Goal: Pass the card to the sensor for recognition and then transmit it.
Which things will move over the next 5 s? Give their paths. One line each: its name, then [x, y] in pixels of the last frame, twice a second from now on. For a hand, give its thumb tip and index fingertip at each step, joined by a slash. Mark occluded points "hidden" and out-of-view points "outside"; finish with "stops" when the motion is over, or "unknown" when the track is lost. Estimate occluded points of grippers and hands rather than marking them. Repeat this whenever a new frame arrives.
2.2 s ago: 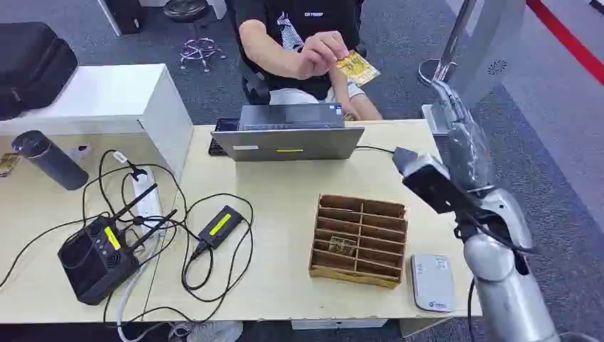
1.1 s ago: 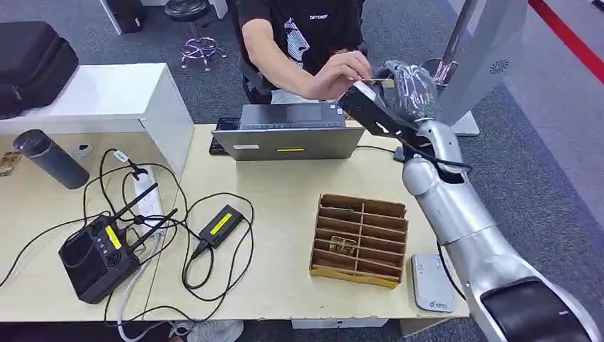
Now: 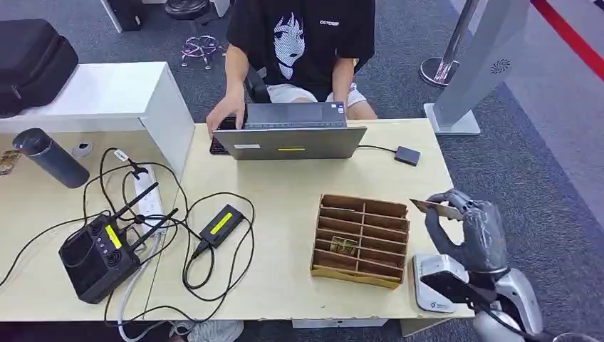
gold patterned card: [436, 209] [476, 250] [483, 256] [472, 258] [452, 260] [439, 261] [436, 255] [456, 215] [334, 120] [274, 89] hidden
stack of gold cards: hidden hidden hidden hidden hidden [330, 89] [330, 81] [340, 84] hidden [360, 83] hidden
robot hand: [431, 213]/[431, 198] [472, 252]/[472, 240] [479, 260]/[477, 246] [468, 262]/[466, 248] [447, 263]/[445, 250] [433, 264]/[429, 251] [426, 256]/[426, 246] [450, 218]/[449, 206] [330, 125]/[328, 106] [275, 96]/[271, 76] [288, 118]/[281, 83]
human hand on the left: [239, 127]/[211, 135] [236, 127]/[210, 135] [264, 100]/[250, 108] [304, 81]/[302, 92] [325, 83]/[327, 95] [328, 84]/[331, 96] [328, 77]/[334, 92] [339, 71]/[346, 68] [343, 68]/[352, 67] [276, 80]/[280, 91] [289, 80]/[290, 93]
human hand on the right: [335, 105]/[342, 113] [335, 105]/[342, 113] [333, 100]/[343, 110] [329, 91]/[334, 102] [328, 87]/[327, 98] [332, 89]/[332, 98] [332, 83]/[333, 95] [341, 79]/[344, 93] [351, 76]/[356, 89] [351, 79]/[359, 89] [345, 78]/[349, 90]

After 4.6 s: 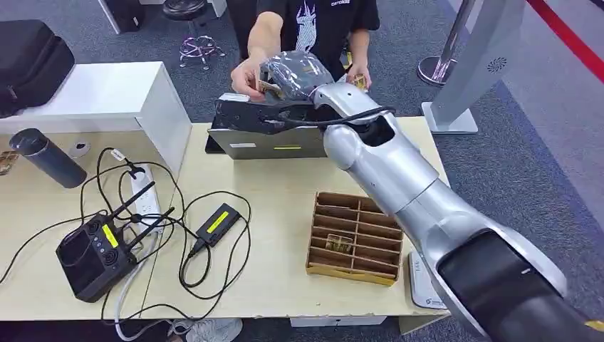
gold patterned card: hidden hidden hidden hidden hidden hidden hidden hidden [352, 85] [352, 69] [351, 65]
stack of gold cards: [360, 83] hidden hidden [326, 77] [331, 85] [330, 86] [337, 87] [346, 88] [355, 90] [354, 73] [354, 69]
robot hand: [269, 94]/[265, 74] [293, 125]/[285, 85] [316, 156]/[306, 96] [341, 229]/[348, 163] [335, 254]/[335, 197] [319, 242]/[317, 185] [324, 231]/[323, 175] [334, 219]/[336, 164] [343, 207]/[348, 153] [348, 202]/[349, 176] [351, 206]/[353, 171]
human hand on the left: [260, 83]/[261, 96] [296, 79]/[298, 92] [332, 75]/[334, 87] [327, 69]/[330, 87] [327, 78]/[331, 92] [324, 78]/[328, 92] [329, 77]/[333, 90] [336, 77]/[340, 88] [343, 77]/[347, 85] [344, 59]/[348, 67] [343, 55]/[346, 64]
human hand on the right: [351, 79]/[360, 90] [343, 77]/[346, 90] [335, 76]/[332, 91] [330, 79]/[327, 93] [331, 81]/[331, 94] [328, 82]/[329, 96] [335, 83]/[336, 97] [344, 83]/[345, 99] [354, 84]/[354, 100] [354, 67]/[353, 82] [353, 63]/[352, 78]

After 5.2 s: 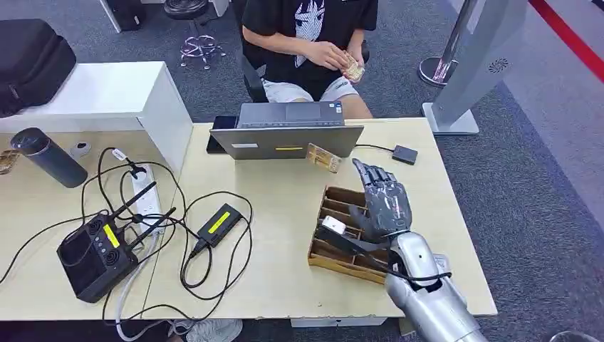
gold patterned card: [324, 158] [314, 169] [311, 173] stops
gold patterned card: [351, 66] [333, 88] [342, 175] hidden hidden hidden hidden hidden hidden hidden hidden
gold patterned card: hidden [372, 87] [368, 106] [382, 101] [384, 75] [395, 99] [409, 138] [424, 176] [403, 211] hidden hidden
stack of gold cards: [354, 71] [367, 83] [368, 106] [382, 101] [384, 77] [400, 96] [421, 127] [441, 158] [423, 196] [434, 202] [393, 100]
robot hand: [351, 208]/[355, 160] [361, 203]/[374, 151] [359, 208]/[389, 152] [382, 213]/[438, 154] [386, 217]/[440, 159] [378, 219]/[422, 162] [369, 221]/[403, 164] [360, 222]/[383, 166] [343, 220]/[352, 167] [340, 219]/[345, 166] [340, 219]/[345, 166]
human hand on the left: [343, 57]/[346, 66] [322, 78]/[324, 89] [335, 169]/[342, 176] [357, 153]/[371, 155] [371, 85]/[381, 76] [360, 73]/[367, 68] [343, 75]/[347, 78] [327, 77]/[327, 89] [321, 85]/[320, 97] [321, 85]/[321, 98] [323, 80]/[323, 90]
human hand on the right: [354, 64]/[353, 79] [360, 78]/[367, 92] [361, 102]/[369, 112] [372, 96]/[382, 108] [379, 69]/[381, 87] [395, 94]/[395, 110] [414, 133]/[415, 145] [432, 172]/[435, 180] [413, 204]/[412, 216] [417, 208]/[424, 224] [384, 100]/[382, 109]

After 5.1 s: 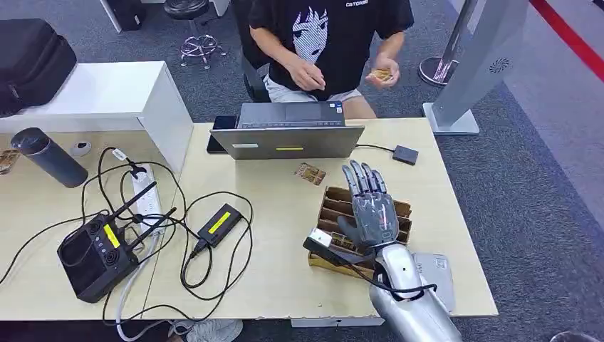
stack of gold cards: [381, 75] [344, 94] [348, 90] [349, 90] [349, 90] [348, 90] [352, 95] [358, 103] [373, 109] [401, 114] [405, 165]
robot hand: [340, 219]/[344, 166] [340, 217]/[343, 162] [339, 216]/[341, 161] [338, 213]/[339, 170] [342, 203]/[340, 189] [346, 190]/[344, 175] [351, 190]/[351, 164] [354, 199]/[360, 155] [363, 209]/[374, 155] [380, 222]/[398, 168] [389, 227]/[408, 173]
human hand on the left: [323, 78]/[323, 88] [256, 90]/[247, 98] [256, 89]/[246, 98] [256, 89]/[247, 98] [256, 90]/[247, 97] [256, 90]/[247, 97] [259, 92]/[251, 98] [265, 95]/[258, 99] [284, 120]/[281, 122] [322, 178]/[328, 180] [332, 225]/[336, 234]
human hand on the right: [376, 73]/[371, 80] [345, 90]/[343, 101] [351, 86]/[347, 97] [352, 86]/[347, 97] [353, 86]/[346, 97] [353, 87]/[346, 98] [355, 92]/[350, 102] [359, 100]/[355, 109] [371, 107]/[369, 117] [396, 114]/[393, 126] [396, 164]/[405, 180]

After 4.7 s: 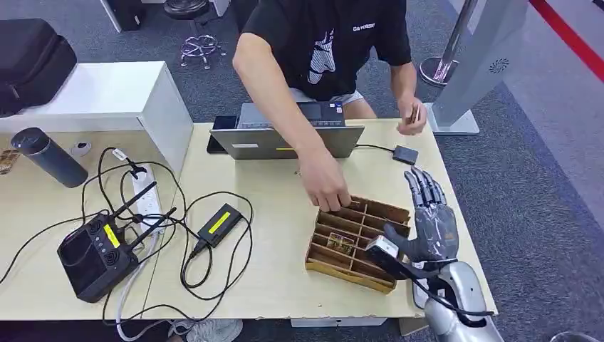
gold patterned card: [341, 244] [341, 244] [338, 252] [335, 258] stops
stack of gold cards: [412, 115] [400, 197] [394, 186] [404, 121] [403, 81] [386, 78] [360, 79] [329, 82] stops
robot hand: [387, 227]/[407, 173] [390, 228]/[410, 173] [396, 230]/[411, 177] [397, 230]/[412, 177] [392, 229]/[406, 176] [379, 227]/[391, 174] [372, 225]/[383, 172] [374, 223]/[385, 171] [377, 222]/[389, 169] [379, 223]/[391, 170] [382, 222]/[393, 176]
human hand on the left: [337, 201]/[347, 203] [329, 241]/[328, 254] [330, 249]/[330, 261] [326, 253]/[326, 264] [322, 234]/[320, 247] [318, 182]/[312, 199] [320, 125]/[315, 142] [328, 75]/[328, 84] stops
human hand on the right: [406, 116]/[403, 129] [389, 197]/[406, 214] [383, 189]/[402, 208] [402, 119]/[404, 134] [408, 76]/[398, 89] [393, 75]/[382, 86] [366, 74]/[358, 86] [331, 74]/[328, 89] stops

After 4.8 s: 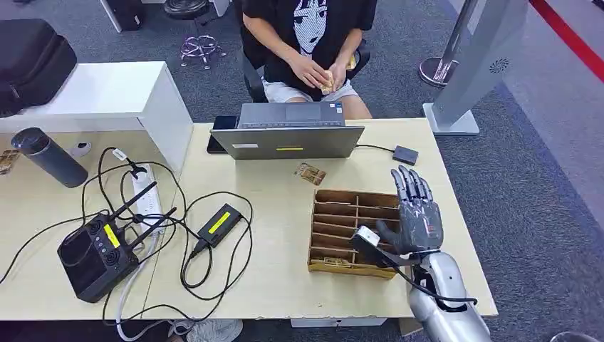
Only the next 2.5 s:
robot hand: [380, 223]/[394, 171] [384, 220]/[391, 184] [387, 216]/[388, 198] [387, 207]/[386, 192] [386, 196]/[384, 183] [385, 185]/[383, 173]

